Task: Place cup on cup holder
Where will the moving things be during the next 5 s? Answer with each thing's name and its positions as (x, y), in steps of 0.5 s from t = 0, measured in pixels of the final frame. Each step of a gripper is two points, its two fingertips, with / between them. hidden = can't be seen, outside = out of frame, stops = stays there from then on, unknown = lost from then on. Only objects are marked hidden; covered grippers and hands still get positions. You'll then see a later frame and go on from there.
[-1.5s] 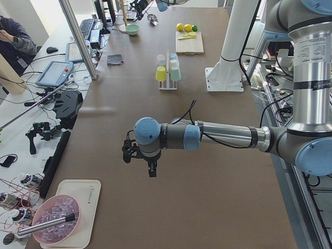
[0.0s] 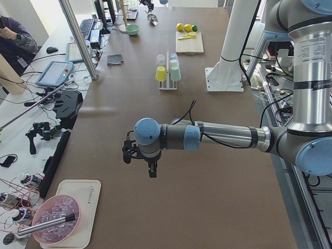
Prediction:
robot's left gripper: (154, 173)/(154, 154) (154, 173)/(154, 154) (154, 174)/(154, 155) (154, 174)/(154, 155) (154, 174)/(154, 155) (154, 174)/(154, 155) (154, 175)/(154, 156) (156, 177)/(155, 158) (156, 178)/(155, 159) (150, 178)/(154, 159) (149, 181)/(153, 163)
robot's right gripper: (139, 6)/(147, 13) (149, 9)/(154, 14) (152, 12)/(155, 13) (153, 10)/(155, 8) (154, 8)/(157, 4) (157, 4)/(161, 0) (159, 3)/outside (164, 1)/outside outside stops

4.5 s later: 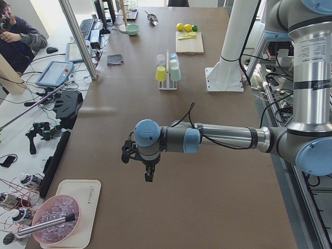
robot's left gripper: (150, 178)/(154, 159) (149, 181)/(153, 163) (150, 183)/(153, 164) (151, 185)/(154, 166) (152, 189)/(155, 169) stops

